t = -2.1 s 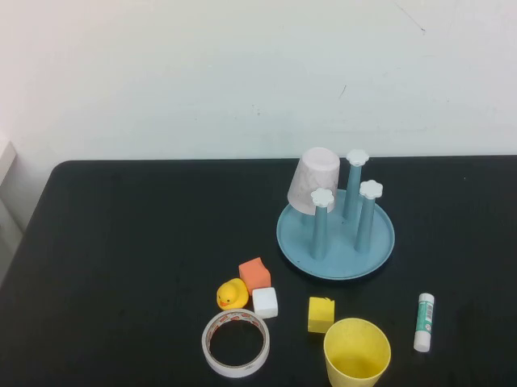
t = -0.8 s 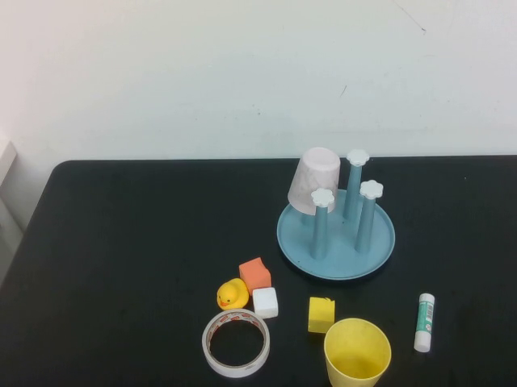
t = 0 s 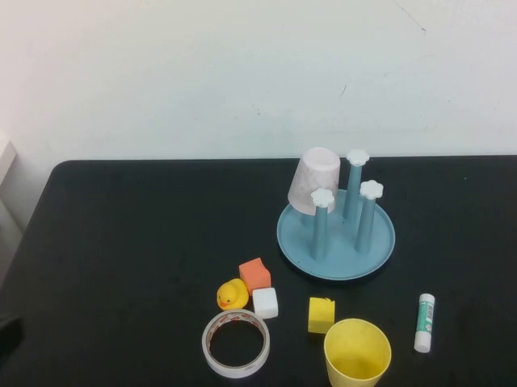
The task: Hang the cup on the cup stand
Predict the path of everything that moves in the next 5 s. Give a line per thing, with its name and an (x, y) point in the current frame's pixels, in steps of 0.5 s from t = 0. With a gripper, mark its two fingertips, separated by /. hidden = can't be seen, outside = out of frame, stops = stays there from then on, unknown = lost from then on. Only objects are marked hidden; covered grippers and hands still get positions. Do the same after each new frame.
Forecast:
yellow plastic cup: (357, 355) (357, 355) (357, 355) (357, 355) (357, 352) (335, 278) (277, 254) (251, 230) (247, 210) stops
robot's left gripper: outside (154, 276)/(154, 276) (282, 282)/(289, 292) (311, 299)/(344, 324) (330, 311)/(331, 312) (313, 222)/(314, 223) (233, 210)/(234, 211) (211, 187)/(211, 187) (207, 168)/(208, 169) (202, 164)/(203, 165) (212, 172)/(213, 173)
robot's right gripper: outside outside outside outside outside outside outside (458, 308)/(460, 311) (315, 168)/(321, 224) (245, 145)/(261, 207) (227, 153)/(246, 212)

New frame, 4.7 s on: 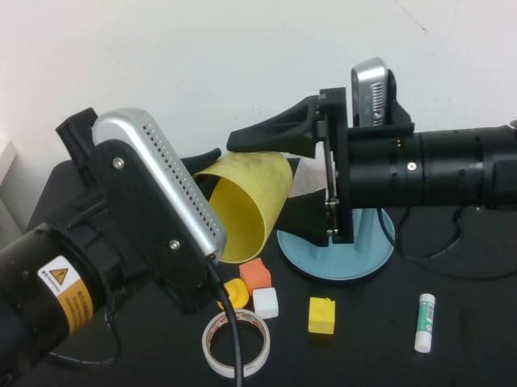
yellow plastic cup: (242, 206) (248, 207) (276, 153) (345, 112) (375, 121) (368, 142) (359, 169) (358, 175) stops
robot's left gripper: (202, 164)/(203, 165) (208, 172)/(208, 172) (166, 150)/(205, 185) (79, 171)/(93, 177) (71, 231)/(71, 232) (58, 246)/(58, 247) (55, 250)/(55, 250) outside outside stops
robot's right gripper: (231, 146)/(249, 209) (229, 156)/(247, 208) (250, 100)/(269, 141) (327, 81)/(365, 63) (344, 132)/(379, 110) (340, 137)/(374, 117) (344, 149)/(382, 128) (354, 81)/(386, 70) (447, 63)/(448, 63) outside outside

